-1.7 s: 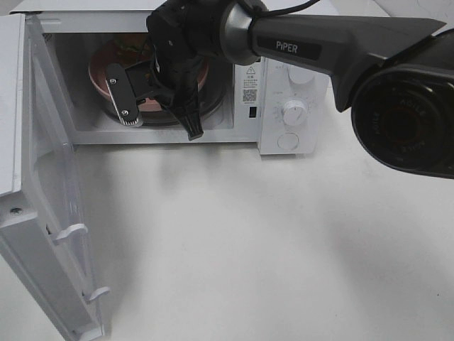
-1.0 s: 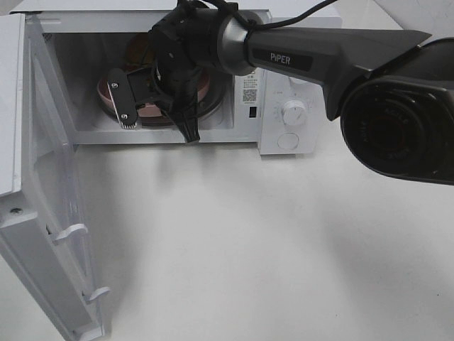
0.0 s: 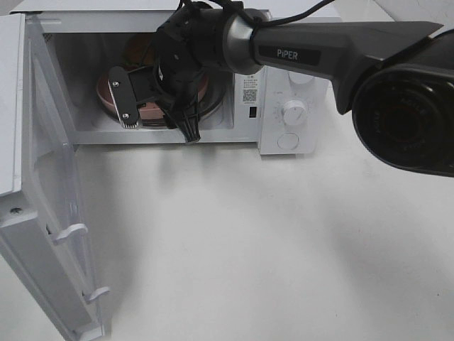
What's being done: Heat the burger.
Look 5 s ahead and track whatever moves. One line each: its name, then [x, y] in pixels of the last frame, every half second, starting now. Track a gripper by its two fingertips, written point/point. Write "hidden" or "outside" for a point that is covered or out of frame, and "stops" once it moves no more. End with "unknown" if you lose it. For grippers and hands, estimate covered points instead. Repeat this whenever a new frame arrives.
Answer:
right gripper: [165, 119]/[160, 80] [170, 125]/[165, 75] [177, 135]/[172, 77] [186, 148]/[180, 84] [195, 160]/[188, 91] [216, 173]/[212, 98] [254, 180]/[260, 103] [330, 176]/[349, 101] [400, 161]/[431, 84] outside outside

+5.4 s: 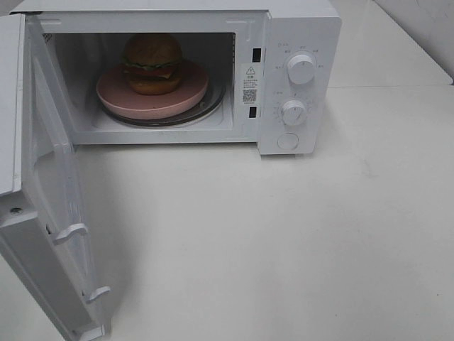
white microwave door: [41, 170] [41, 170] [41, 170] [41, 170] [41, 170] [41, 170] [41, 170] [41, 170] [55, 167] [98, 146] [135, 115]
left gripper: outside outside outside outside outside outside outside outside outside [90, 154]/[29, 150] [161, 117]/[97, 108]

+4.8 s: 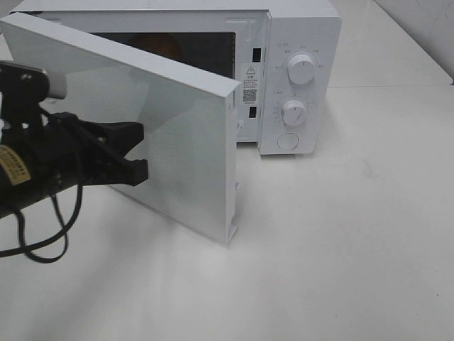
white microwave door: [131, 124] [141, 101] [145, 90] stops
left gripper: [141, 131]/[72, 121] [191, 94]/[133, 89] [228, 73]/[175, 70] [249, 66]/[196, 63] [243, 68]/[191, 65] [234, 76]/[181, 73] [229, 105]/[174, 100] [206, 141]/[148, 133] [135, 161]/[74, 154] [73, 179]/[11, 173] outside

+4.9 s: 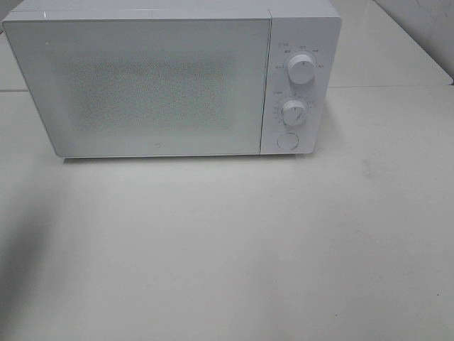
right gripper: outside outside outside outside outside outside outside outside outside [422, 66]/[450, 65] [357, 94]/[422, 92]

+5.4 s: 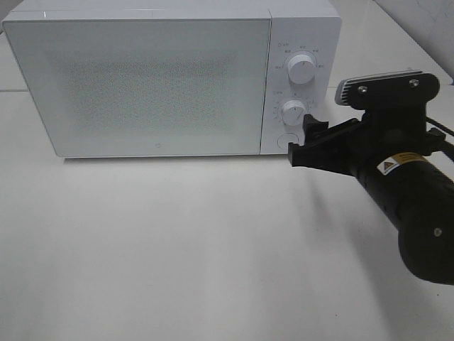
right gripper: [307, 118]/[373, 119] [269, 121]/[331, 121] [263, 110]/[320, 111] [263, 111]/[319, 111] [268, 112]/[315, 112] [273, 111]/[311, 112] [279, 110]/[306, 112] [282, 107]/[304, 116] [289, 102]/[299, 122] [294, 100]/[292, 124] [299, 100]/[287, 123]

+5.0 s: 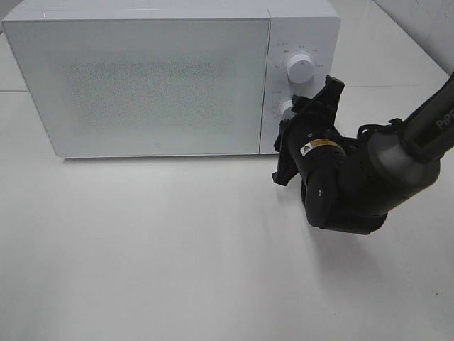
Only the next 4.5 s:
right gripper: [299, 100]/[287, 123] [299, 100]/[287, 123] [299, 100]/[287, 123] [299, 99]/[286, 125] [295, 98]/[284, 136] [278, 115]/[294, 155] [260, 131]/[304, 175] [340, 163]/[401, 161] [441, 151]/[453, 148] outside

